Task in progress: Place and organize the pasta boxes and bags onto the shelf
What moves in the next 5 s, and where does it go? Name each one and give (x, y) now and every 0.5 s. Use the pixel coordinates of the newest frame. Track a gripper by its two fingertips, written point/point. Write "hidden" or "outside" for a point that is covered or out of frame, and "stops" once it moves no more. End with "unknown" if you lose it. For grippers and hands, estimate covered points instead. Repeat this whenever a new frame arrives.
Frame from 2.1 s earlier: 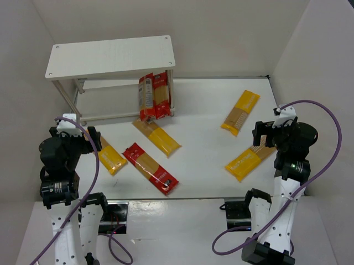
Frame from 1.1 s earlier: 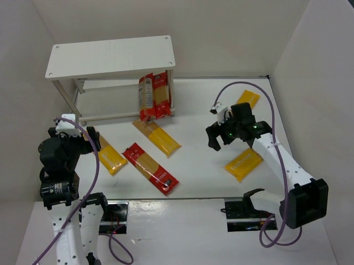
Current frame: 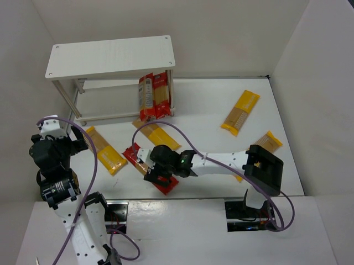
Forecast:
red spaghetti bag: (150, 168) (150, 168) (150, 168) (149, 163) (149, 163) (149, 163) (148, 162) (148, 161) (157, 162) (163, 154) (165, 147)
robot's left gripper: (57, 138)/(81, 132) (56, 138)/(80, 132) (56, 139)/(79, 132) (55, 139)/(79, 133) (55, 139)/(79, 133) (55, 139)/(79, 133) (55, 139)/(79, 133) (55, 139)/(79, 133) (56, 138)/(80, 133) (64, 135)/(87, 133) (107, 126)/(120, 138)
robot's right gripper: (156, 181)/(162, 162) (151, 181)/(159, 163) (150, 184)/(158, 167) (148, 174)/(158, 159) (151, 172)/(162, 158) (146, 171)/(156, 157) (146, 172)/(154, 157) (148, 166)/(150, 161) (161, 168)/(163, 163) (163, 155)/(165, 151) (167, 150)/(169, 145)

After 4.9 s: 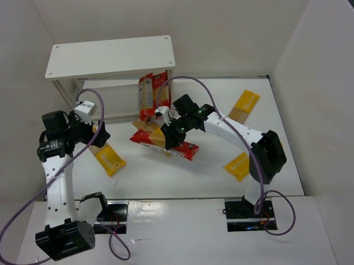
red spaghetti bag: (164, 145) (166, 150) (166, 150) (165, 150) (165, 150) (165, 149) (164, 146) (157, 137) (142, 127) (133, 122) (129, 116)
robot's left gripper: (92, 128)/(110, 135) (128, 131)/(135, 149) (145, 141)/(144, 160) (150, 141)/(148, 160) (154, 141)/(152, 160) (157, 140)/(155, 159) (156, 147)/(156, 153) (148, 140)/(150, 145) (132, 133)/(136, 138) (113, 131)/(120, 133) (111, 124)/(117, 124)
robot's right gripper: (166, 148)/(168, 144) (169, 154)/(170, 149) (169, 153)/(169, 148) (169, 154)/(169, 149) (169, 153)/(169, 148) (169, 153)/(168, 148) (168, 149)/(168, 144) (174, 129)/(179, 115) (192, 115)/(203, 102) (213, 114)/(230, 105) (232, 113)/(250, 109)

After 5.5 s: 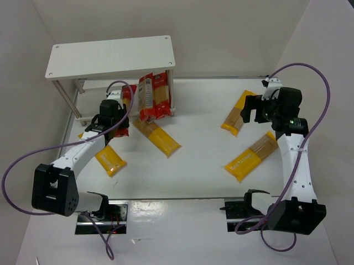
red spaghetti bag: (124, 110) (127, 109) (126, 104) (128, 101) (129, 98) (132, 98) stops
robot's left gripper: (122, 119)/(128, 119) (126, 120)/(131, 119) (125, 112)/(129, 110) (128, 109)/(131, 107) (129, 105)/(132, 103) (133, 105)/(136, 102) (132, 105)/(140, 98) (124, 106)/(134, 98) (103, 113)/(118, 109) (84, 119)/(105, 119) (71, 132)/(96, 132)
robot's right gripper: (241, 113)/(261, 111) (243, 115)/(262, 113) (246, 116)/(265, 115) (247, 116)/(266, 115) (247, 117)/(266, 115) (247, 117)/(265, 115) (246, 119)/(264, 116) (244, 120)/(262, 117) (242, 122)/(260, 118) (243, 124)/(263, 120) (247, 129)/(269, 126)

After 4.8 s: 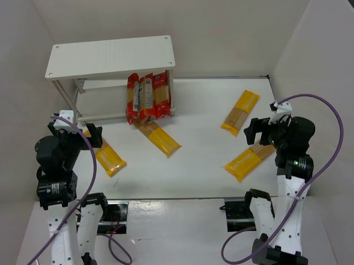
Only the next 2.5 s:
robot's left gripper: (78, 125)/(101, 126) (67, 134)/(92, 133) (64, 137)/(89, 134) stops

